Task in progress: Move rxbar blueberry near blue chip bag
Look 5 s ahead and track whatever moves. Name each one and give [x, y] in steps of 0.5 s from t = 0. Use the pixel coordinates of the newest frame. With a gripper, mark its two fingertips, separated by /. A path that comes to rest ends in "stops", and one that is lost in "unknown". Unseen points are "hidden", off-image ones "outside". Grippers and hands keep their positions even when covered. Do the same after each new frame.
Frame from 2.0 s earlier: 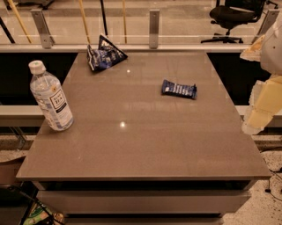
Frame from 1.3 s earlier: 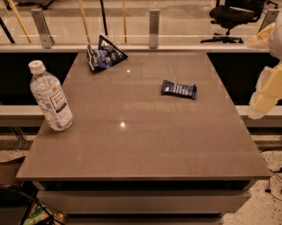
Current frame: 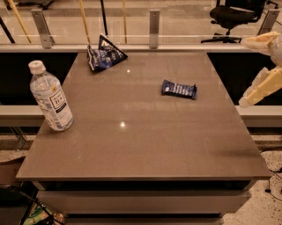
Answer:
robot gripper with yellow fingers: [242, 42]/[241, 105] [238, 45]/[238, 101] [234, 49]/[234, 97] [232, 52]/[231, 100] [229, 57]/[227, 104] [226, 63]/[222, 108] [222, 65]/[217, 110] [218, 68]/[210, 111] [212, 69]/[204, 110] [205, 69]/[199, 109] [198, 70]/[194, 108]

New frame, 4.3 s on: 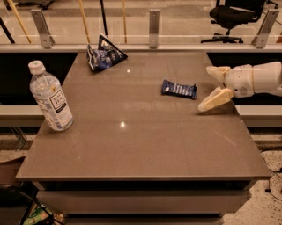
robot gripper with yellow fingers: [208, 69]/[200, 109] [200, 70]/[196, 108] [193, 71]/[191, 107] [190, 75]/[190, 106] [187, 79]/[189, 106] [185, 83]/[187, 105] [185, 86]/[186, 104] [185, 88]/[185, 103] stops

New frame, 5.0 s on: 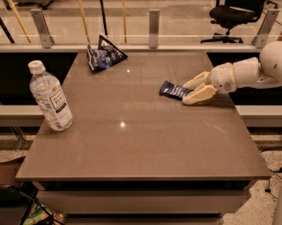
blue rxbar snack bar: [177, 92] [179, 84] [182, 76] [178, 66] [172, 58] [167, 53] [164, 49] [158, 49] [149, 52] [145, 55] [142, 58]
robot gripper with yellow fingers: [183, 87]/[184, 102] [186, 78]/[187, 93] [189, 70]/[189, 83] [185, 59]/[186, 73] [179, 51]/[180, 65] [174, 45]/[173, 59] [171, 42]/[169, 55] [165, 42]/[161, 55] [156, 46]/[151, 58] [151, 49]/[146, 60] [148, 51]/[143, 62]

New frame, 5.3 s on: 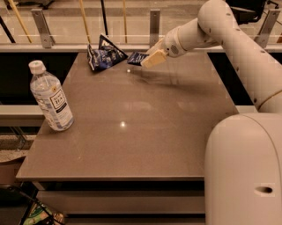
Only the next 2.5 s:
blue rxbar snack bar: [141, 60] [137, 63] [134, 65] stops
robot gripper with yellow fingers: [147, 53]/[142, 64] [142, 56]/[138, 67] [140, 58]/[135, 68] [138, 58]/[134, 69] [137, 57]/[133, 68] [143, 50]/[132, 75]

